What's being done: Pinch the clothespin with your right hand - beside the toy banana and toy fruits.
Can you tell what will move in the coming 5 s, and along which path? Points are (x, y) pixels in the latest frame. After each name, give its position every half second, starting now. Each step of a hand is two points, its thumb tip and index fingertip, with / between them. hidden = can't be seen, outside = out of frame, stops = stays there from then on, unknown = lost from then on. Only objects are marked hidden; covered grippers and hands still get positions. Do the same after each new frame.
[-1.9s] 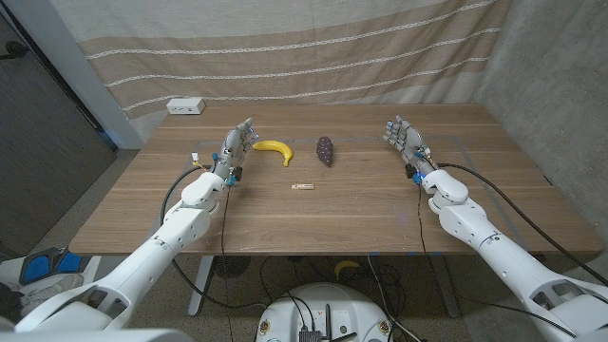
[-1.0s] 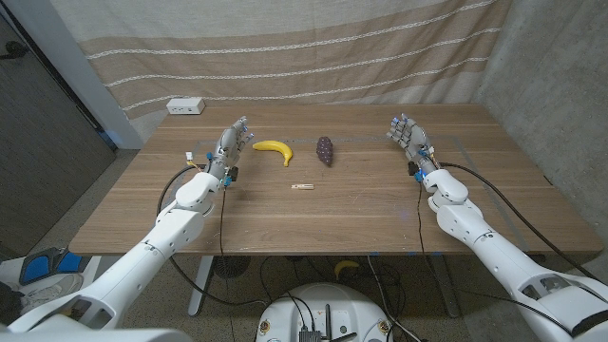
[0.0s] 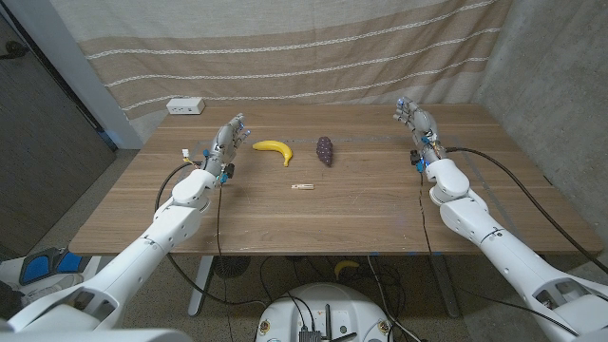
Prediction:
right robot hand: (408, 110)/(402, 99) (407, 105)/(398, 93) (402, 105)/(392, 92) (397, 104)/(385, 91) (391, 104)/(379, 91) (380, 105)/(373, 94) (369, 107)/(366, 99) (358, 112)/(358, 103) (348, 119)/(349, 109) (340, 126)/(340, 116) (333, 133)/(333, 121)

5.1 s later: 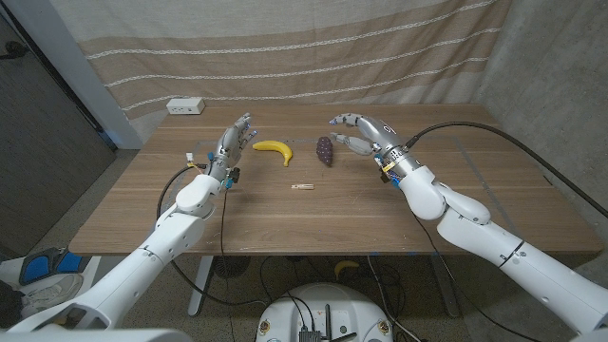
right robot hand: (332, 135)/(332, 123) (326, 141)/(325, 127) (321, 146)/(319, 132) (319, 150)/(317, 136) (319, 154)/(316, 141) (318, 158)/(314, 145) (316, 162)/(312, 149) (313, 165)/(309, 153) (310, 168)/(306, 156) (308, 171)/(305, 159) (307, 174)/(304, 163)

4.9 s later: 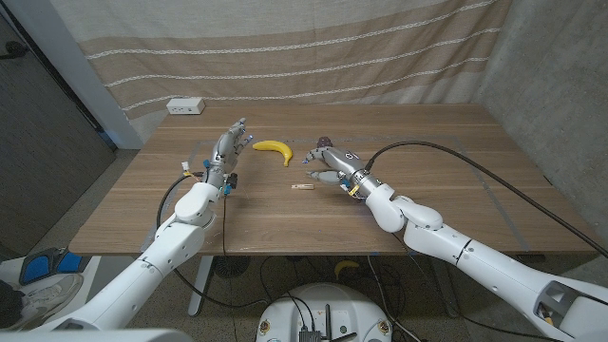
right robot hand: (307, 173)/(304, 162) (307, 177)/(304, 165) (308, 181)/(304, 170) (308, 186)/(304, 173) (310, 189)/(305, 178) (311, 190)/(308, 181) (312, 190)/(310, 182) stops

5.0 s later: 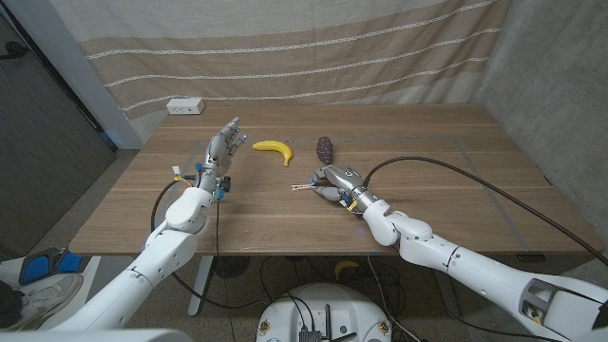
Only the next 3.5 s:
wooden clothespin: (303, 187) (309, 181) (313, 170) (317, 160) (320, 151) (323, 143) (327, 137) (332, 131)
right robot hand: (313, 188)/(313, 184) (317, 185)/(318, 181) (321, 175)/(323, 171) (326, 166)/(328, 162) (330, 158)/(332, 154) (333, 151)/(336, 147) (337, 145)/(340, 142) (342, 139)/(344, 136)

